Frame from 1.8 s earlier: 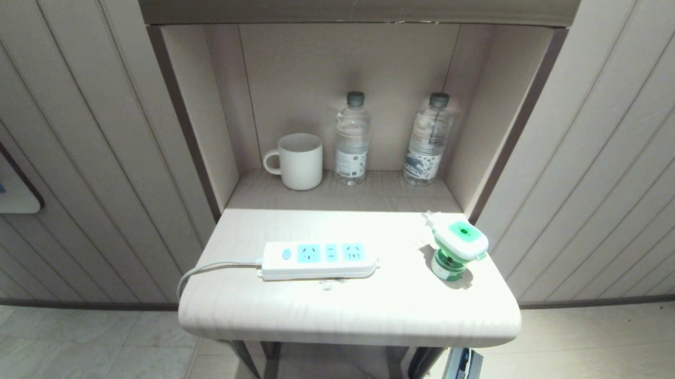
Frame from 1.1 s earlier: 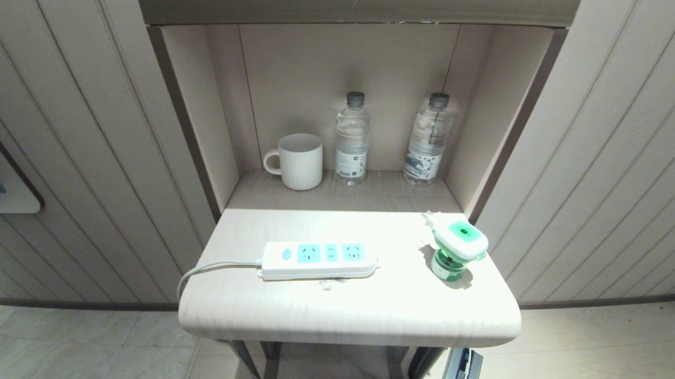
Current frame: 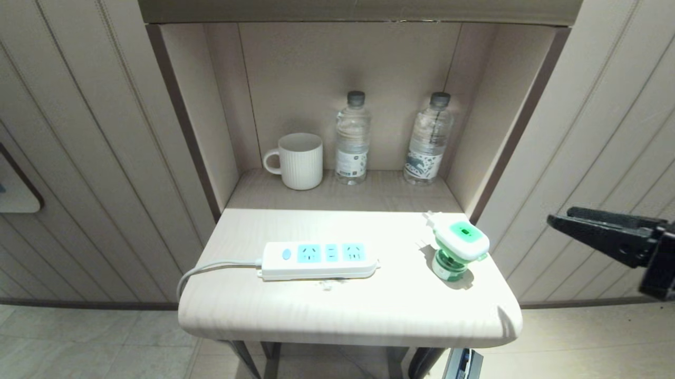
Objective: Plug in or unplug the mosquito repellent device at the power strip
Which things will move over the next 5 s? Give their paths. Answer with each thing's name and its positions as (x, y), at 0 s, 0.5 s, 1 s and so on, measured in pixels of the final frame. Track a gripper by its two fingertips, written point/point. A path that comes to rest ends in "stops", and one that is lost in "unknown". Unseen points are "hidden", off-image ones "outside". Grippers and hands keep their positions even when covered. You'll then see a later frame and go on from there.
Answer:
robot's right gripper: (545, 219)/(564, 212) (512, 235)/(547, 215) (494, 237)/(537, 215) (462, 245)/(508, 223) (438, 245)/(488, 226) (428, 254)/(480, 234) (423, 239)/(478, 221) (422, 240)/(477, 223) (414, 234)/(469, 219) (413, 229)/(467, 214) (412, 223)/(467, 209)

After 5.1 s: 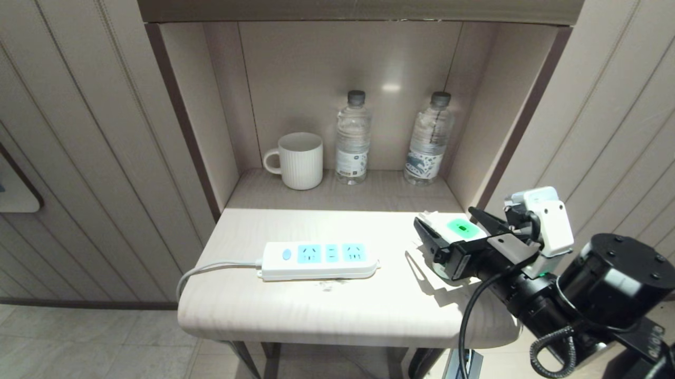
green and white mosquito repellent device: (454, 244) (455, 245) (456, 245) (459, 243) (469, 228) (493, 214) (540, 191) (571, 207) (571, 249) (540, 267) (513, 282)
white power strip with blue sockets: (319, 260) (319, 260) (319, 260) (319, 260) (319, 260) (319, 260) (319, 260) (319, 260) (319, 260) (319, 260) (319, 277)
robot's right gripper: (414, 221)/(469, 209) (416, 226)/(473, 214) (419, 224)/(470, 214) (427, 222)/(461, 215) (438, 206)/(474, 200) (457, 191)/(497, 184) (492, 166)/(535, 159) (508, 179)/(547, 172) (490, 236)/(525, 220) (465, 262)/(501, 241) (438, 280)/(474, 254)

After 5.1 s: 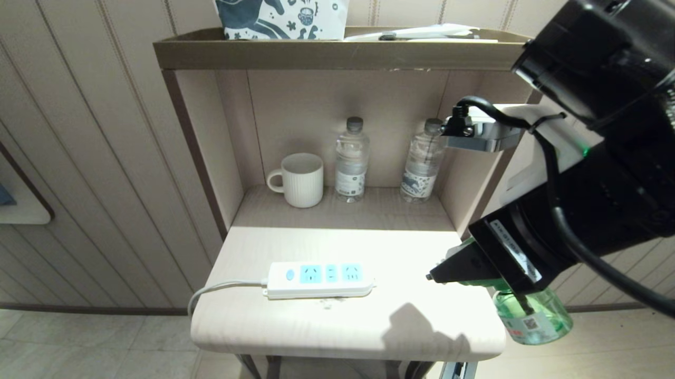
green and white mosquito repellent device: (509, 284) (486, 292) (463, 301) (454, 304) (422, 302) (379, 287) (380, 299) (378, 317) (372, 334) (363, 339) (365, 332)
white power strip with blue sockets: (320, 280) (321, 302) (321, 320) stops
robot's right gripper: (437, 281)/(473, 256) (419, 288)/(456, 263) (404, 293)/(440, 269) (405, 297)/(441, 274) (383, 297)/(418, 276) (350, 279)/(381, 263) (353, 296)/(383, 280) (352, 309)/(382, 294) (351, 330)/(385, 320) (344, 337)/(376, 327) (345, 328)/(376, 319)

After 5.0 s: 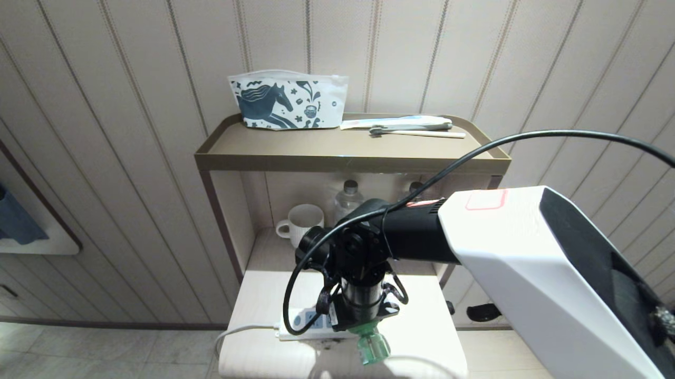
green and white mosquito repellent device: (365, 332) (359, 329) (360, 327) (363, 324) (370, 317) (387, 308) (394, 310) (395, 308) (396, 305) (398, 299) (404, 291)
robot's left gripper: outside outside outside outside outside outside outside outside outside outside (79, 310)/(81, 310)
robot's right gripper: (345, 328)/(376, 319) (338, 323)/(369, 315) (341, 321)/(371, 314) (341, 324)/(371, 317) (349, 311)/(380, 305) (368, 299)/(400, 296) (367, 309)/(400, 305) (366, 312)/(399, 307) (372, 302)/(405, 297) (374, 296)/(408, 292) (378, 286)/(413, 283)

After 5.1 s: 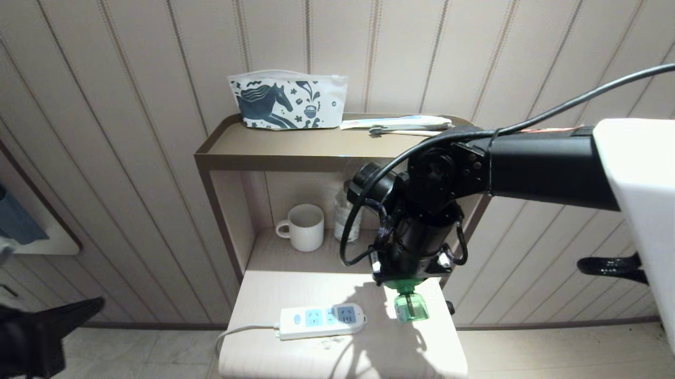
green and white mosquito repellent device: (405, 290) (411, 280) (419, 275) (423, 277) (423, 278) (423, 278) (423, 280) (423, 282) (423, 283) stops
white power strip with blue sockets: (322, 321) (322, 321) (322, 321) (322, 322) (327, 328) (327, 328) (327, 328) (327, 328) (327, 328) (328, 328) (334, 332)
robot's left gripper: (103, 305)/(105, 305) (222, 332)/(223, 332) (271, 326)/(272, 326) (279, 313)/(280, 313) (290, 308)/(291, 308) (285, 298)/(286, 299) (273, 312)/(274, 312) (274, 318)/(275, 319) (277, 322)/(278, 322) (281, 321)/(282, 321) (295, 320)/(296, 320)
robot's right gripper: (380, 285)/(414, 282) (386, 275)/(421, 273) (394, 270)/(429, 269) (399, 272)/(434, 271) (399, 273)/(434, 272) (398, 273)/(433, 273) (398, 277)/(433, 276) (398, 278)/(434, 277) (399, 279)/(434, 278) stops

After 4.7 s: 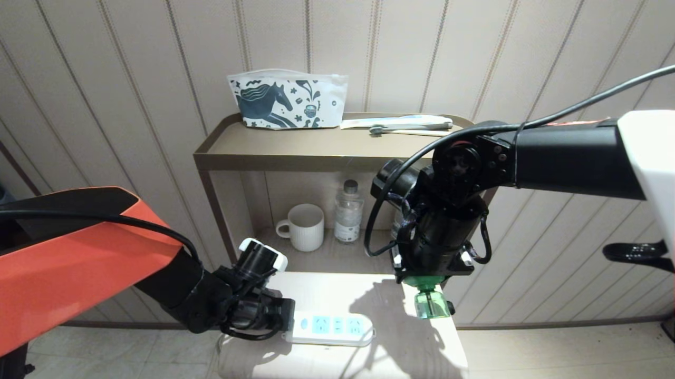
green and white mosquito repellent device: (425, 286) (428, 286) (427, 287) (426, 288) (429, 290) (432, 296) (434, 300) (436, 314) (441, 330) (447, 338) (452, 346)
white power strip with blue sockets: (329, 328) (338, 335) (341, 339) stops
robot's left gripper: (287, 320)/(288, 320) (296, 322)/(296, 322) (303, 317)/(304, 317) (293, 302)/(294, 302) (264, 285)/(265, 285) (153, 308)/(154, 307) (14, 359)/(16, 358) outside outside outside outside
robot's right gripper: (400, 282)/(435, 281) (403, 282)/(438, 281) (403, 282)/(437, 281) (402, 283)/(437, 282) (405, 285)/(440, 284) (407, 291)/(443, 290) (407, 296)/(444, 295) (400, 306)/(438, 304) (409, 324)/(448, 320) (414, 332)/(454, 326) (417, 338)/(458, 331)

